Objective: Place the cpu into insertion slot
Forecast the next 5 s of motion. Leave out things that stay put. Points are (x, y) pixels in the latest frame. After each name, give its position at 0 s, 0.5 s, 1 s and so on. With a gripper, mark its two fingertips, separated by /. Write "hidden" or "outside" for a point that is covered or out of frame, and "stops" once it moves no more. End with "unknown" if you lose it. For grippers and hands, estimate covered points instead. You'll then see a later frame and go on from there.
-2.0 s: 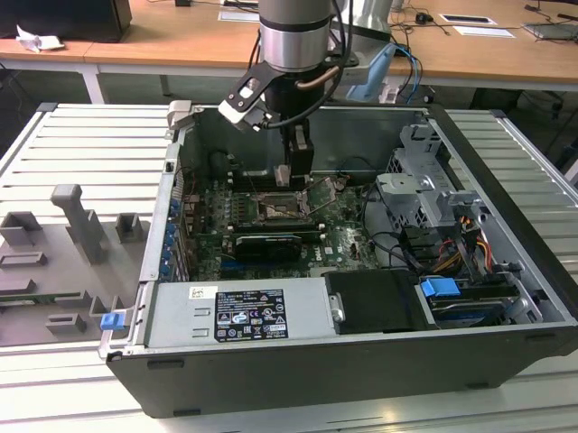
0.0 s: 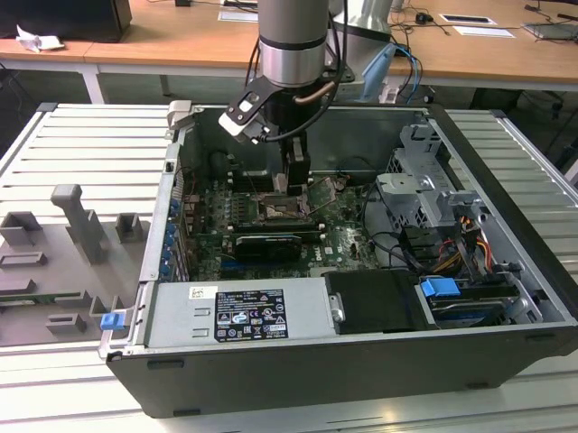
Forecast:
silver square CPU chip: (285, 183) (285, 185) (284, 186) (284, 189) (283, 192) (282, 197) (280, 200) stops
gripper: (294, 197)/(290, 178) (293, 201)/(289, 182) (293, 200)/(289, 181) (291, 201)/(288, 183) (290, 205)/(287, 187) (287, 210)/(284, 191) (285, 213)/(282, 195) (284, 215)/(282, 197) stops

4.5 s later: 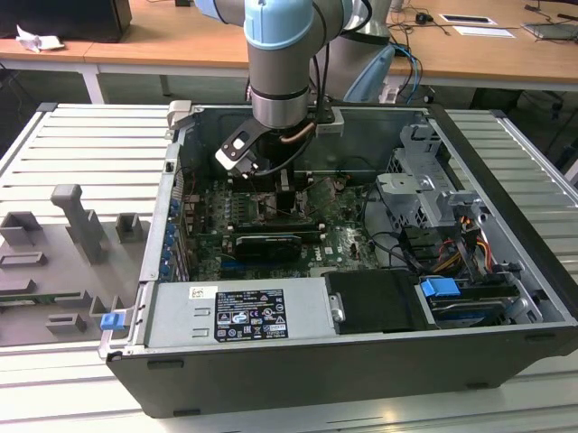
gripper: (284, 218)/(281, 200) (284, 218)/(281, 200) (284, 218)/(281, 200) (284, 219)/(281, 198) (284, 218)/(281, 200) (284, 218)/(281, 201) (284, 219)/(282, 201) (284, 220)/(282, 199) (285, 217)/(282, 196) (285, 212)/(283, 197) (284, 204)/(284, 202)

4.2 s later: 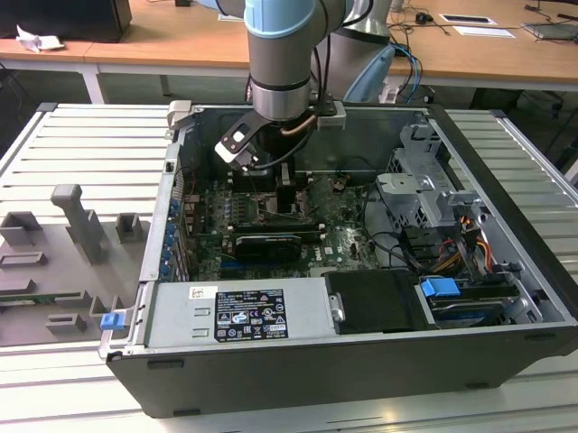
gripper: (285, 214)/(282, 194) (285, 209)/(283, 199) (284, 202)/(284, 202) (284, 202)/(284, 202) (284, 201)/(284, 201) (284, 201)/(284, 200) stops

